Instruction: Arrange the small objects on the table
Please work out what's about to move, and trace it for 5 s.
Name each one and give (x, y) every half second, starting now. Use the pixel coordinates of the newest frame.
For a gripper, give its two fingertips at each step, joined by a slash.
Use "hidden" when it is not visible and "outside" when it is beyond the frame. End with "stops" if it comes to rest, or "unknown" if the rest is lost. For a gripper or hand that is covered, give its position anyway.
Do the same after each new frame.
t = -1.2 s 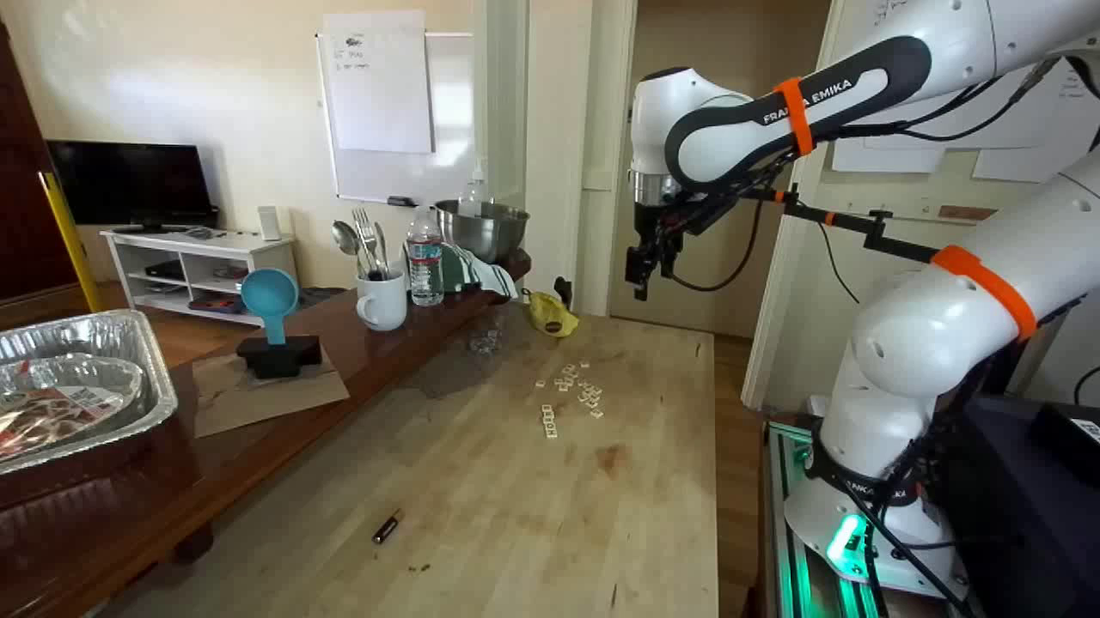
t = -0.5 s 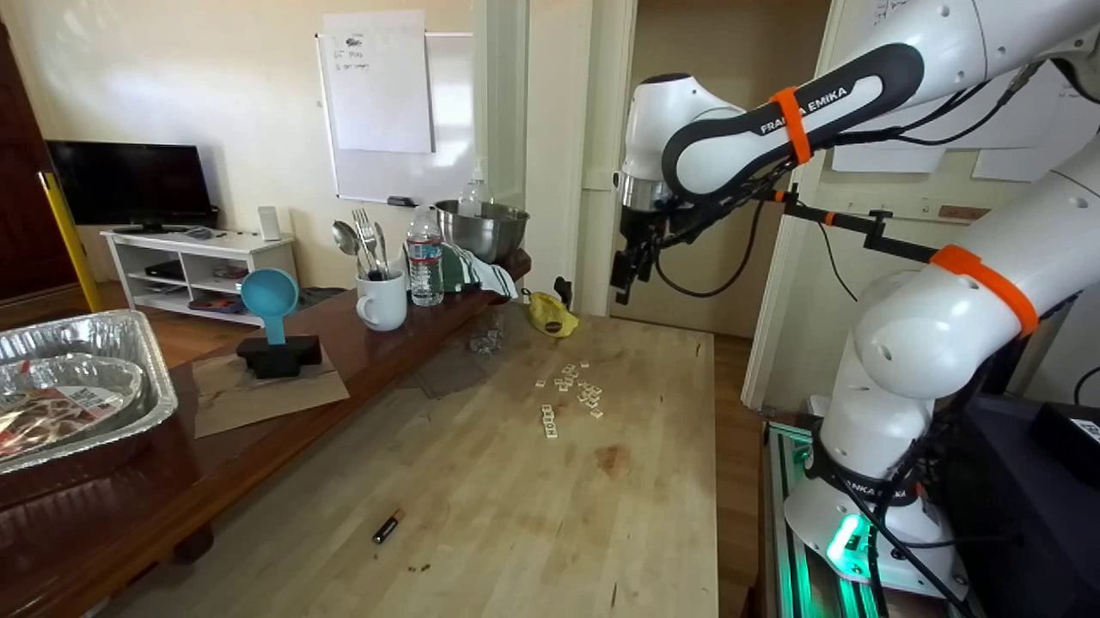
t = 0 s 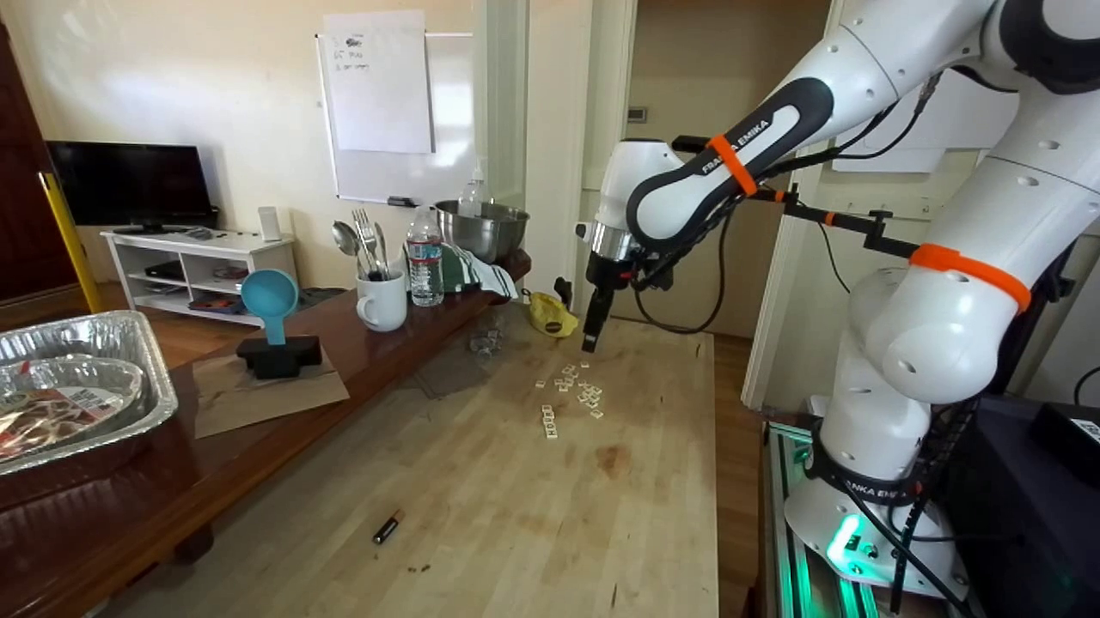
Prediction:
small white letter tile: (547, 407) (547, 407) (547, 407) (547, 407) (547, 407) (547, 407) (554, 399) (568, 384) stops
gripper: (595, 330)/(589, 351) (589, 344)/(586, 363) (574, 357)/(573, 374) (561, 385)/(561, 389) (550, 397)/(550, 397) (542, 402)/(542, 402) (543, 404)/(543, 404) (566, 379)/(566, 379) (553, 380)/(553, 381) (541, 385)/(540, 395) (551, 383)/(551, 407)

